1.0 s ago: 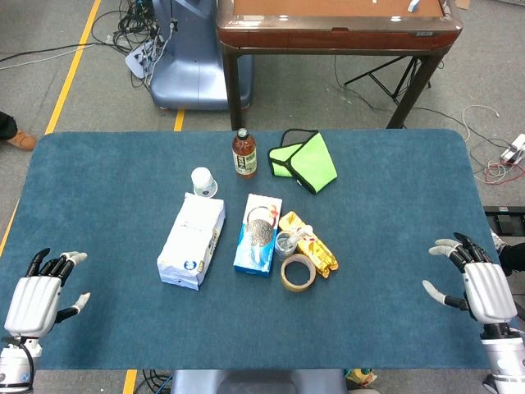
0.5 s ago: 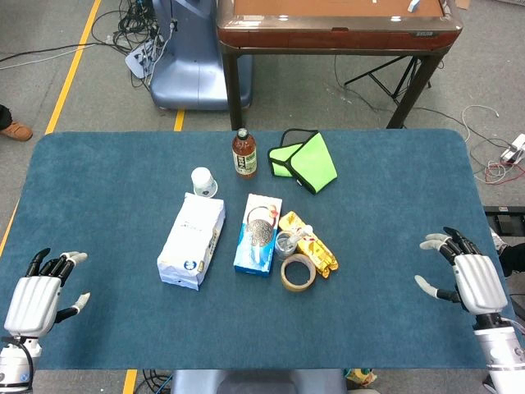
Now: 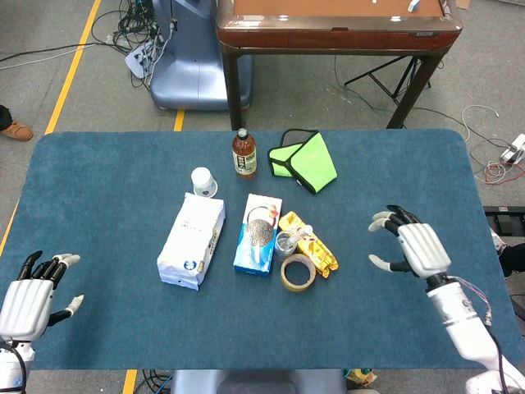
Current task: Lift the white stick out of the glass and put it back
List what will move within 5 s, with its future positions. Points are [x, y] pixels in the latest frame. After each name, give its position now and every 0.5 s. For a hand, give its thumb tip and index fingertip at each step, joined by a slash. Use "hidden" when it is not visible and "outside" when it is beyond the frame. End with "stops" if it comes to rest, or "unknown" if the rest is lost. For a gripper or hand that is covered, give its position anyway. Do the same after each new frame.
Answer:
translucent white stick: [297, 237] [297, 237] [297, 237] [297, 237] [297, 237] [297, 237] [296, 235] [296, 229] [306, 221] [335, 215] [339, 219]
left robot hand: [83, 295]/[79, 257] [76, 296]/[72, 258] [76, 296]/[72, 258] [74, 297]/[70, 259] [72, 298]/[68, 259] [72, 297]/[67, 259] [72, 297]/[68, 259] [74, 295]/[70, 258] [77, 295]/[73, 257] stops
right robot hand: [369, 256]/[369, 229] [322, 250]/[318, 226] [304, 247]/[304, 225] [294, 244]/[293, 229] [294, 244]/[292, 232] [293, 243]/[292, 233] [294, 240]/[293, 231] [295, 234]/[293, 225] [305, 227]/[305, 217] [333, 220]/[333, 209] [337, 224]/[336, 213]

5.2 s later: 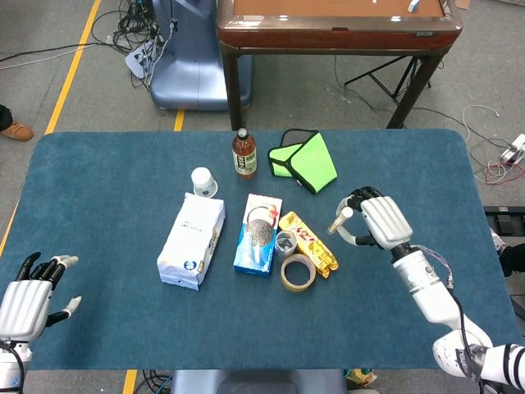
translucent white stick: [340, 221] [338, 223] [337, 224] [341, 221] [337, 221] [314, 224] [299, 226] [296, 229] [295, 235] [295, 240] [295, 241]
right robot hand: [338, 226]/[337, 215] [336, 228]/[335, 218] [335, 228]/[335, 219] [340, 226]/[338, 216] [335, 226]/[333, 217] [314, 228]/[312, 219] [300, 230]/[298, 221] [296, 234]/[294, 224] [295, 241]/[293, 228] [302, 249]/[296, 214] [353, 249]/[353, 204]

